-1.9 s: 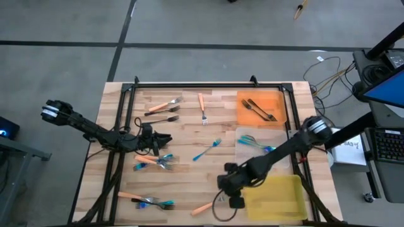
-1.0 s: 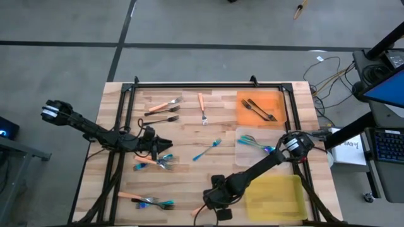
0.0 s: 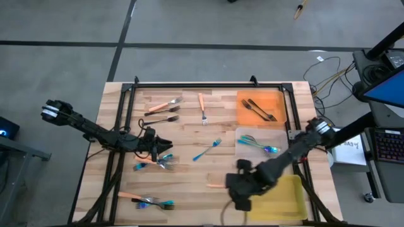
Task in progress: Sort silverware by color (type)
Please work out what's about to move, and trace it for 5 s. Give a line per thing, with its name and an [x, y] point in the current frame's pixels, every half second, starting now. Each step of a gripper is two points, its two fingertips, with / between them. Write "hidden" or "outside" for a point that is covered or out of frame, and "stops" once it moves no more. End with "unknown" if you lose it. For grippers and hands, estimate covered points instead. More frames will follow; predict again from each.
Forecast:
peach-handled fork: [227, 187] [259, 194] [273, 196] stops
peach-handled fork: [203, 109] [203, 109] [203, 109] [203, 109] [203, 109] [203, 109] [203, 109] [203, 109] [203, 109] [205, 108] [219, 104]
robot's left gripper: [172, 143]/[173, 145] [172, 139]/[172, 142] [172, 139]/[172, 141] [172, 139]/[172, 141] [172, 138]/[172, 141] [171, 138]/[172, 141] stops
robot's right gripper: [236, 187]/[236, 187] [269, 197]/[269, 197] [282, 200]/[282, 200] [281, 200]/[282, 199] [264, 193]/[266, 189] [231, 165]/[231, 162] [201, 128]/[202, 126] [196, 107]/[199, 105] [197, 104]/[201, 101] [200, 107]/[203, 105] [204, 107]/[204, 107]

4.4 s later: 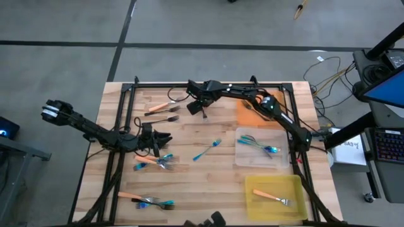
peach-handled fork: [273, 197] [273, 197] [273, 197] [273, 197] [273, 197] [273, 197] [273, 197] [273, 198] [273, 199] [272, 205] [271, 206]
peach-handled fork: [203, 109] [216, 104] [229, 100] [242, 95] [261, 106] [260, 132] [269, 164] [275, 184] [275, 194] stops
robot's left gripper: [171, 135]/[172, 137] [170, 135]/[172, 138] [170, 135]/[172, 138] [170, 135]/[172, 138] [170, 135]/[171, 137] [169, 133]/[171, 136] [168, 129]/[169, 132] stops
robot's right gripper: [200, 107]/[204, 104] [202, 106]/[203, 106] [209, 102]/[210, 101] [242, 97]/[242, 96] [262, 106]/[263, 105] [259, 128]/[260, 127] [266, 162]/[267, 161] [278, 197]/[278, 195] [279, 199]/[280, 196] [261, 185]/[264, 180] [238, 164]/[238, 159]

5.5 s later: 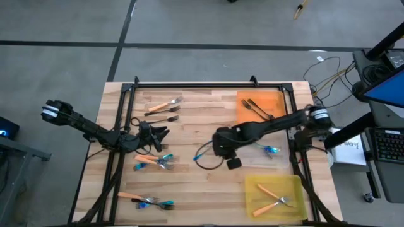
iridescent blue fork: [208, 149] [208, 149] [208, 149] [208, 146] [215, 137] [231, 131] [250, 139] [256, 145] [256, 147] stops
robot's left gripper: [167, 128]/[169, 130] [167, 128]/[169, 130] [167, 129]/[169, 131] [167, 129]/[169, 131] [167, 129]/[169, 131] [167, 128]/[169, 131] [168, 128]/[170, 130] [167, 126]/[169, 128] [167, 125]/[169, 128] [175, 122]/[178, 125] [163, 108]/[166, 110]
robot's right gripper: [222, 155]/[220, 151] [211, 148]/[210, 145] [211, 148]/[211, 146] [214, 147]/[214, 147] [213, 138]/[213, 138] [237, 133]/[237, 133] [257, 143]/[257, 143] [262, 146]/[262, 146] [259, 148]/[261, 145] [253, 141]/[255, 138] [251, 138]/[252, 134]

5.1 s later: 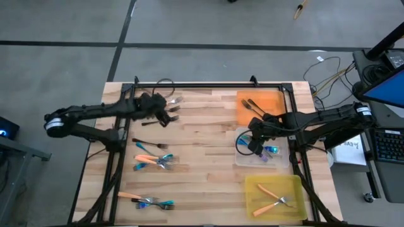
peach-handled fork: [165, 104] [165, 104] [165, 104] [165, 104] [168, 99] [170, 95] [174, 92] [196, 106] [202, 104] [204, 105] [206, 107]
robot's left gripper: [162, 107]/[165, 110] [165, 101]/[167, 104] [162, 100]/[164, 102] [163, 101]/[165, 104] [165, 104]/[167, 107] [167, 105]/[168, 105] [176, 95]/[177, 96] [199, 109]/[199, 110] [205, 99]/[205, 99] [203, 101]/[204, 102] [205, 104]/[206, 104]
robot's right gripper: [250, 138]/[252, 134] [250, 138]/[252, 134] [250, 138]/[252, 134] [249, 138]/[251, 134] [249, 138]/[251, 134] [249, 138]/[251, 134] [245, 133]/[247, 129] [236, 125]/[238, 121] [229, 111]/[232, 109] [219, 107]/[222, 105] [215, 104]/[217, 103]

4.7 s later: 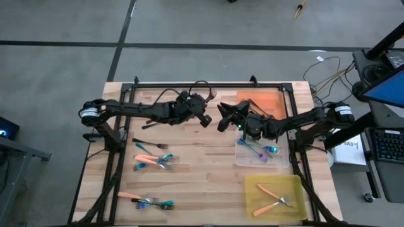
peach-handled fork: [205, 106] [206, 108] [208, 109] [210, 111] [210, 111] [220, 122] [245, 146] [270, 183] [281, 194] [280, 198] [272, 196]
robot's left gripper: [205, 104]/[206, 104] [206, 106]/[206, 106] [208, 108]/[209, 109] [212, 111]/[212, 111] [211, 110]/[213, 112] [205, 111]/[208, 116] [201, 112]/[204, 117] [199, 109]/[203, 114] [198, 109]/[202, 114] [187, 113]/[191, 118] [174, 114]/[177, 120]
robot's right gripper: [218, 105]/[220, 103] [215, 103]/[218, 101] [216, 100]/[219, 97] [217, 99]/[218, 98] [218, 98]/[218, 98] [222, 101]/[222, 101] [241, 128]/[241, 128] [255, 168]/[255, 168] [266, 184]/[266, 184] [266, 186]/[266, 186] [263, 185]/[264, 182]

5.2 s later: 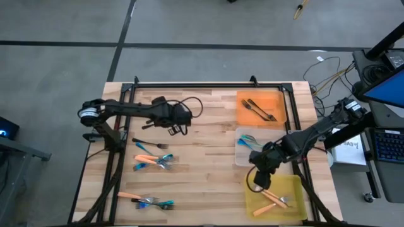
black fork: [163, 115] [163, 115] [163, 115] [163, 115] [163, 115] [163, 115] [169, 113] [183, 109] [198, 106] [208, 103] [209, 103]
black fork: [160, 122] [160, 122] [160, 122] [160, 122] [160, 122] [160, 122] [161, 123] [162, 126] [163, 128] stops
robot's left gripper: [166, 110]/[169, 116] [157, 110]/[161, 115] [166, 108]/[169, 112] [165, 108]/[167, 111] [165, 111]/[168, 114] [164, 112]/[167, 114] [166, 113]/[166, 113] [168, 104]/[168, 104] [195, 95]/[195, 95] [213, 101]/[213, 101] [210, 95]/[210, 95]
robot's right gripper: [257, 182]/[259, 178] [237, 162]/[238, 158] [234, 156]/[235, 152] [235, 156]/[236, 151] [236, 156]/[237, 152] [236, 156]/[237, 152] [236, 156]/[237, 152] [235, 154]/[236, 150] [230, 133]/[233, 129] [218, 114]/[220, 111] [218, 101]/[221, 98]

